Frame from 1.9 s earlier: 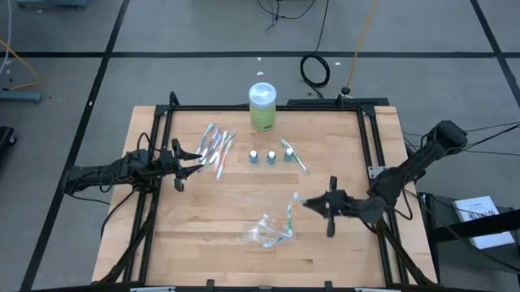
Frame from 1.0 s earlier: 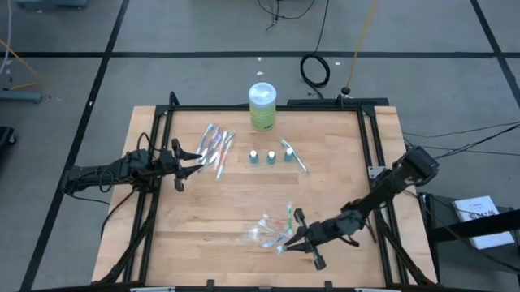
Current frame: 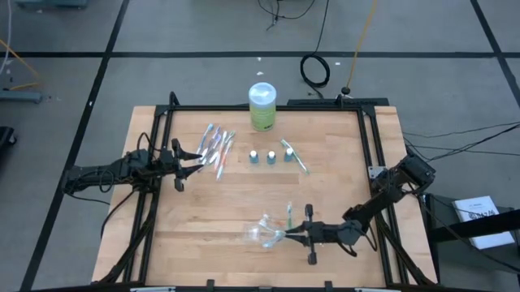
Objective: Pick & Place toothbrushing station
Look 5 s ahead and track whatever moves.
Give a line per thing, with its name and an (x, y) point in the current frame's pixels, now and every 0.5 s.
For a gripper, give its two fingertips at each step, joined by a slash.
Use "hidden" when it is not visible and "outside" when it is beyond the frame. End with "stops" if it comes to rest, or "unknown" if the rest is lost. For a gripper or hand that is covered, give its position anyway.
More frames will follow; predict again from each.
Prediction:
robot's right gripper: (283, 234)/(283, 234) (282, 233)/(282, 232) (280, 233)/(280, 233) (280, 232)/(280, 232) (280, 235)/(280, 231) (283, 240)/(283, 232) (275, 234)/(274, 226) (255, 238)/(255, 234) (257, 241)/(257, 240) (258, 242)/(257, 237) (269, 241)/(268, 240)

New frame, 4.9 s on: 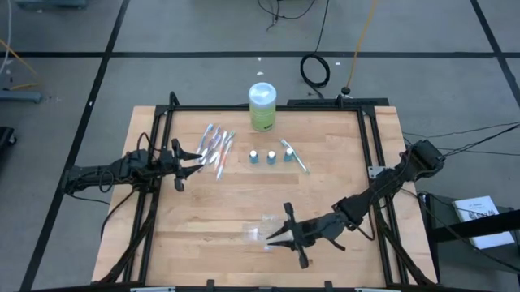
green and white toothbrush: (295, 156) (295, 156) (295, 156) (295, 156) (295, 156) (295, 156) (296, 156) (300, 161) (305, 166) (311, 171) (313, 171)
small blue bottle with white cap: (288, 155) (288, 155) (288, 155) (288, 155) (288, 155) (288, 155) (288, 155) (288, 163) (286, 172) (285, 182) (285, 184)
robot's right gripper: (267, 242)/(267, 239) (271, 235)/(271, 235) (272, 236)/(272, 236) (287, 205)/(287, 205) (300, 171)/(302, 167) (302, 164)/(307, 157) (298, 166)/(303, 160) (313, 178)/(315, 176) (322, 189)/(323, 188) (317, 182)/(320, 176) (311, 172)/(316, 165)

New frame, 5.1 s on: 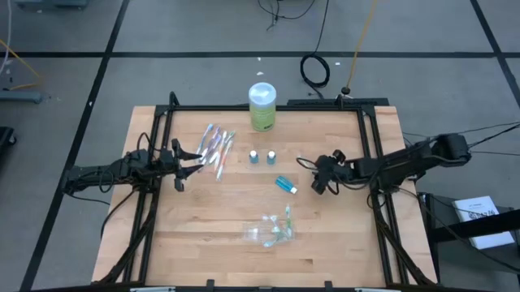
green and white toothbrush: (313, 171) (311, 170) (313, 172) (307, 179) (298, 201) (288, 226) (280, 240) (274, 237) stops
robot's right gripper: (311, 172)/(316, 165) (307, 175)/(312, 169) (310, 169)/(310, 169) (307, 176)/(307, 176) (311, 203)/(311, 203) (297, 236)/(297, 236) (278, 240)/(278, 239) (274, 235)/(274, 235) (274, 238)/(274, 238) (277, 242)/(276, 234) (259, 249)/(258, 246)

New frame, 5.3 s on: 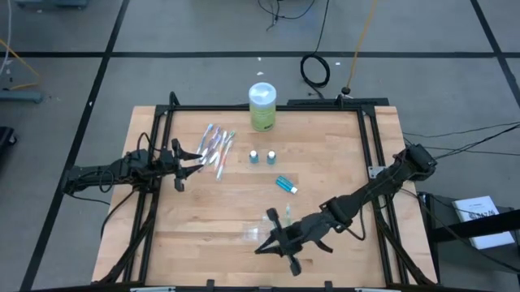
robot's right gripper: (256, 253)/(256, 253) (257, 248)/(257, 248) (275, 235)/(275, 235) (287, 230)/(287, 230) (276, 238)/(276, 238) (270, 228)/(270, 228) (278, 232)/(278, 232) (300, 201)/(300, 201) (299, 196)/(303, 186) (294, 194)/(298, 184) (291, 194)/(295, 185)

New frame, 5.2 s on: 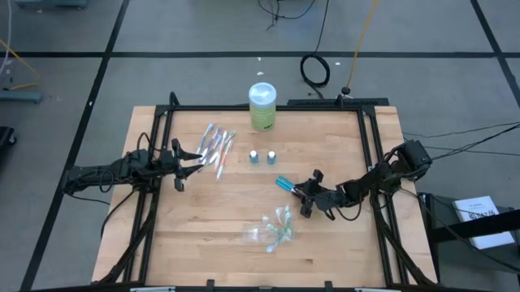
small blue bottle with white cap: (285, 184) (284, 185) (283, 186) (286, 183) (288, 182) (298, 184) (317, 185) hidden hidden (324, 204) (324, 204)
robot's right gripper: (291, 192)/(293, 185) (291, 191)/(292, 186) (289, 191)/(290, 187) (293, 185)/(294, 180) (295, 183)/(296, 178) (303, 185)/(303, 181) (324, 188)/(325, 183) (347, 198)/(347, 194) (340, 202)/(340, 197) stops

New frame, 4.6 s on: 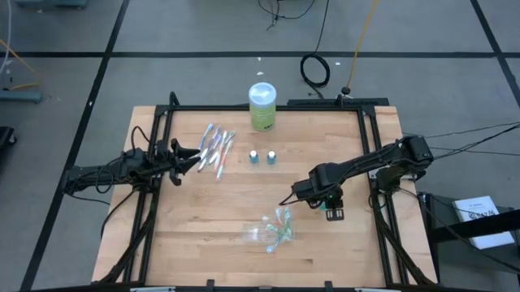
robot's right gripper: (337, 203)/(337, 197) (337, 203)/(336, 197) (335, 203)/(334, 197) (332, 205)/(332, 197) (339, 198)/(339, 189) (348, 196)/(353, 188) (335, 210)/(338, 205) (337, 219)/(340, 214) (336, 212)/(338, 206) (335, 197)/(339, 191) (334, 199)/(337, 193)

